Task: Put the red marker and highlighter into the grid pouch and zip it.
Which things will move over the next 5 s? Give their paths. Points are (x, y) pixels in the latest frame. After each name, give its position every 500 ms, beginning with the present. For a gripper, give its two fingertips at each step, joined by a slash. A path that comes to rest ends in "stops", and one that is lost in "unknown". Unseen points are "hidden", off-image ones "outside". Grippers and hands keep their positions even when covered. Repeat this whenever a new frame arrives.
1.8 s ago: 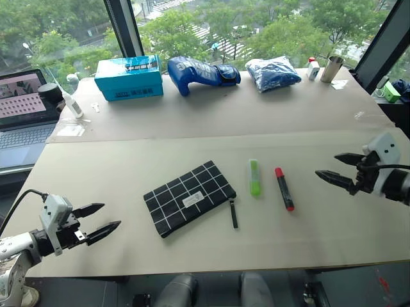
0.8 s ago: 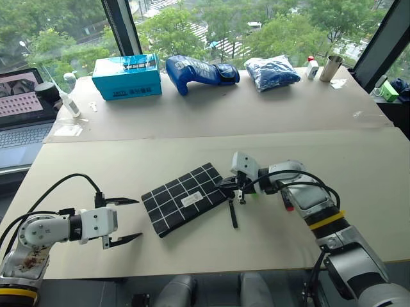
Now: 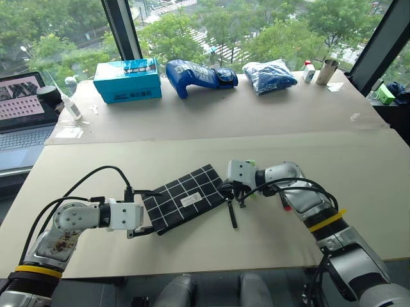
black grid pouch: (190, 200) (188, 196) (188, 185) (188, 172) (192, 170) (194, 169) (194, 170) (190, 169) (184, 159) (189, 162) (192, 164)
left gripper: (163, 194)/(164, 228) (171, 203)/(173, 213) (171, 197)/(173, 201) (167, 184)/(168, 187) (169, 182)/(171, 186) (171, 181)/(173, 185) (172, 181)/(174, 185) stops
right gripper: (220, 186)/(217, 189) (218, 185)/(215, 187) (245, 148)/(233, 160) (256, 152)/(243, 166) (240, 155)/(226, 168) (228, 159)/(220, 167) (218, 171)/(215, 174) (204, 187)/(202, 190) (187, 182)/(185, 185) (192, 183)/(190, 185) (195, 174)/(193, 177)

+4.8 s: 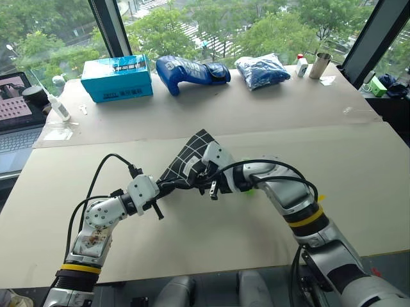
left gripper: (174, 182)/(176, 185) (175, 181)/(177, 185) (175, 182)/(177, 185) (176, 182)/(178, 186) (177, 182)/(179, 186) (177, 183)/(179, 187) (179, 182)/(181, 186) (181, 178)/(183, 182) (182, 173)/(184, 177) stops
right gripper: (195, 183)/(193, 185) (197, 175)/(195, 178) (199, 177)/(197, 179) (200, 178)/(198, 180) (205, 170)/(203, 172) (196, 181)/(194, 184) (213, 167)/(211, 170) (213, 170)/(211, 172) (208, 174)/(206, 177) (199, 174)/(197, 177) (220, 161)/(213, 171)

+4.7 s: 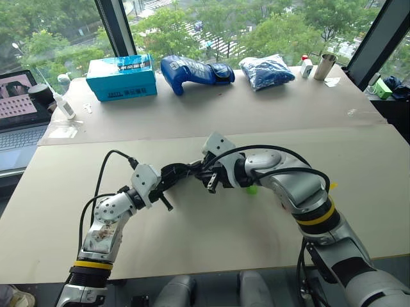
black grid pouch: (192, 169) (198, 163) (195, 167) (192, 170) (190, 172) (192, 178) (191, 179) (191, 179) (191, 179) (186, 178) (183, 171)
red marker: (282, 188) (282, 188) (282, 188) (282, 188) (282, 188) (282, 180) (268, 168) (247, 166) (241, 167) (225, 174) hidden
left gripper: (179, 171)/(181, 175) (181, 174)/(183, 178) (177, 178)/(179, 182) (172, 182)/(174, 186) (169, 184)/(171, 188) (168, 190)/(170, 194) (168, 191)/(170, 195) stops
right gripper: (196, 173)/(194, 176) (236, 152)/(225, 168) (256, 159)/(243, 172) (276, 166)/(261, 176) (287, 177)/(271, 185) (279, 175)/(273, 179) (261, 165)/(261, 171) (242, 162)/(242, 170) (235, 165)/(236, 172) (214, 173)/(217, 179) (205, 162)/(206, 169)

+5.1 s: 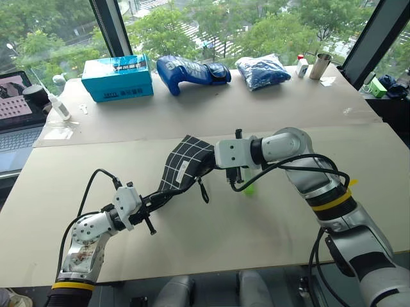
black grid pouch: (183, 169) (185, 171) (188, 174) (193, 176) (193, 176) (193, 176) (193, 176) (195, 177) (195, 178) stops
green highlighter: (251, 177) (251, 177) (251, 177) (251, 177) (251, 177) (251, 177) (252, 163) (257, 127) (242, 161) (233, 174) (213, 182)
right gripper: (204, 159)/(204, 166) (194, 166)/(197, 178) (208, 157)/(210, 178) (250, 133)/(244, 158) (259, 156)/(244, 171) (255, 171)/(239, 180) (253, 164)/(248, 168) (263, 125)/(257, 135) (247, 152)/(247, 166) (236, 164)/(240, 178) (213, 169)/(219, 185)

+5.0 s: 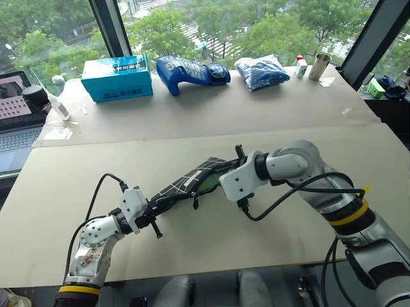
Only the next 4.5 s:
black grid pouch: (195, 181) (195, 183) (199, 181) (199, 179) (198, 179) (197, 179) (201, 182) (206, 181) (215, 188) (220, 196)
left gripper: (174, 197)/(176, 201) (176, 196)/(177, 200) (175, 194)/(177, 198) (174, 193)/(176, 197) (174, 193)/(176, 197) (174, 193)/(176, 196) (177, 195)/(179, 199) (180, 191)/(181, 195) (190, 188)/(190, 202) (190, 182)/(188, 210)
right gripper: (213, 169)/(219, 185) (202, 175)/(209, 193) (232, 184)/(232, 207) (227, 192)/(222, 212) (200, 188)/(192, 201) (193, 191)/(189, 196) (242, 180)/(241, 183) (268, 165)/(262, 175) (286, 170)/(277, 182) (304, 177)/(293, 190)

